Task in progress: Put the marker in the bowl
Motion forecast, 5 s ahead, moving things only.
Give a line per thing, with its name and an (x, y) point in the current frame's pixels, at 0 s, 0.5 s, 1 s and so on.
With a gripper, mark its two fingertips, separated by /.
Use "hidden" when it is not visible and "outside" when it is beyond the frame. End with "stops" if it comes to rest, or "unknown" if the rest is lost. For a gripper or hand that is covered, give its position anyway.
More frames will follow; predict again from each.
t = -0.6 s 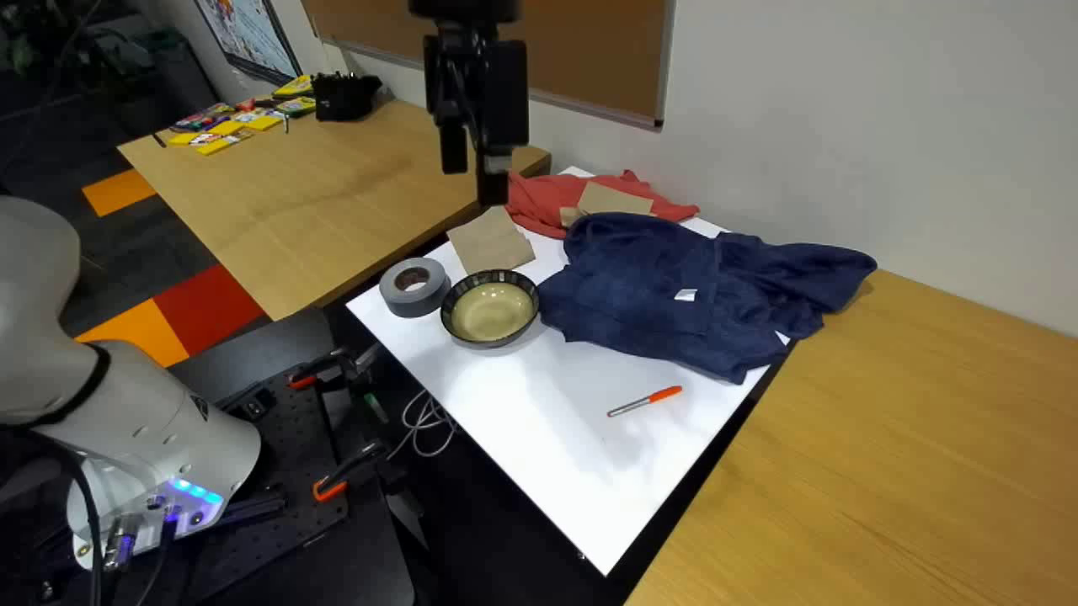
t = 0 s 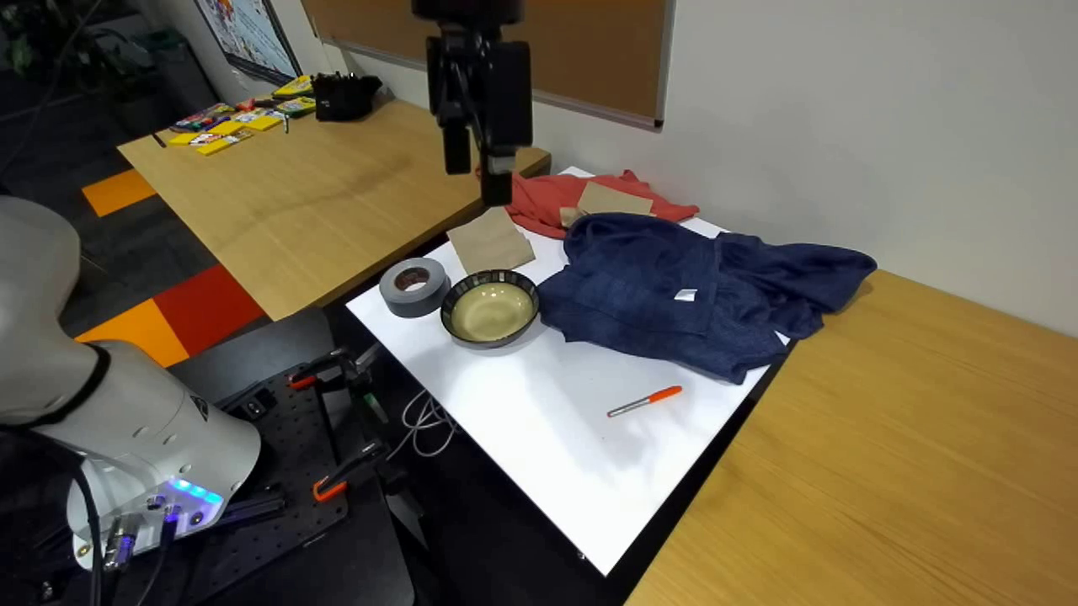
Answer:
gripper: (501, 201)/(463, 173) (565, 229)/(523, 194) (612, 290)/(573, 250) (628, 332)/(595, 291) (622, 354)/(595, 314) (635, 377)/(609, 336) (652, 400)/(626, 358) (659, 411)/(634, 370) (658, 420)/(633, 379) (655, 425)/(633, 388) (651, 414)/(643, 401)

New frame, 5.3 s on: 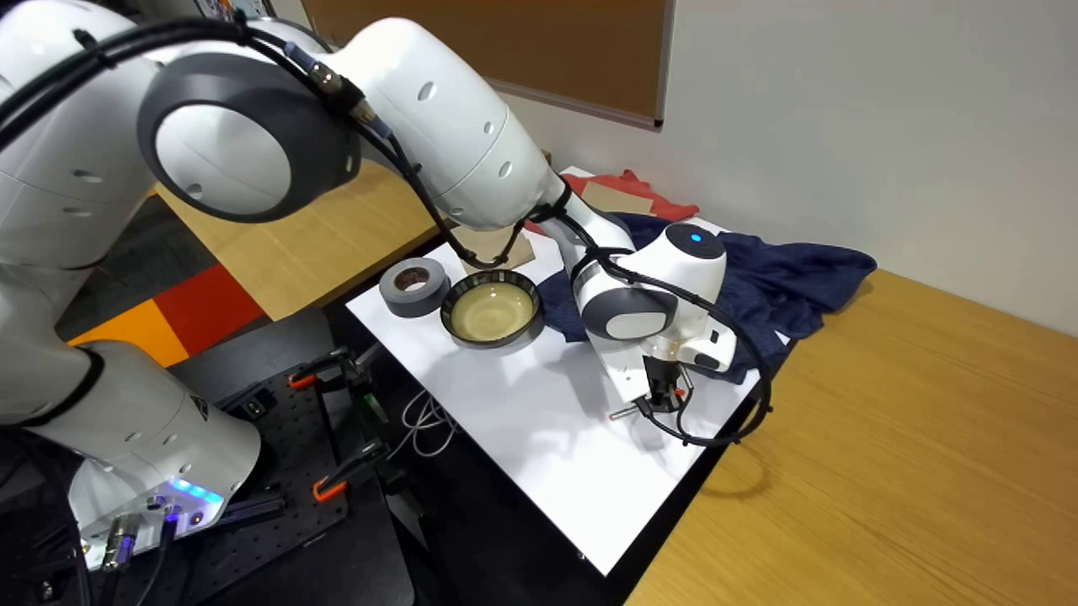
orange-capped marker: (649, 404) (649, 385) (606, 331) (543, 304) (527, 296) (508, 287) (488, 280) (485, 289) (483, 295) stops
gripper: (649, 411)/(646, 405) (655, 392)/(651, 386) (612, 334)/(607, 328) (552, 303)/(547, 298) (546, 300)/(540, 295) (513, 283)/(507, 280) (493, 277)/(487, 274) (491, 283)/(485, 281) (489, 289)/(482, 287) stops

